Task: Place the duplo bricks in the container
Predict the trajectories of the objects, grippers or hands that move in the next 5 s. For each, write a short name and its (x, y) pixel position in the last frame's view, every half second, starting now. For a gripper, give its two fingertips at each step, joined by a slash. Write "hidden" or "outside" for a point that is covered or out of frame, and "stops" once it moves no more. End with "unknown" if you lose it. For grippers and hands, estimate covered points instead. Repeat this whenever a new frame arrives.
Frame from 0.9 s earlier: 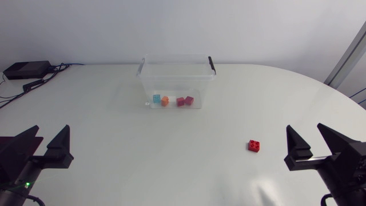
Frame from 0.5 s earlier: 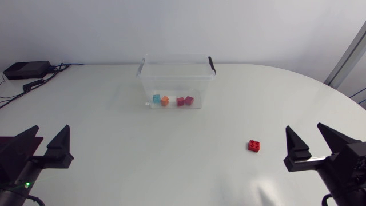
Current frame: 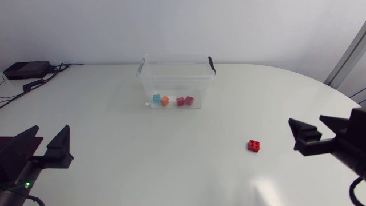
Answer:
red duplo brick: (254, 146) (254, 146) (254, 146) (254, 146) (249, 134) (236, 106) (224, 77) (210, 63) (193, 79) (185, 92) (185, 92)
right gripper: (289, 119)/(320, 116) (273, 120)/(303, 118) (262, 130)/(287, 130) (250, 140)/(271, 142) (239, 135)/(257, 138) (228, 106)/(244, 108) (218, 78)/(231, 79) (204, 62)/(216, 63) (196, 61)/(212, 62) (224, 33)/(248, 34) (278, 37)/(313, 38)

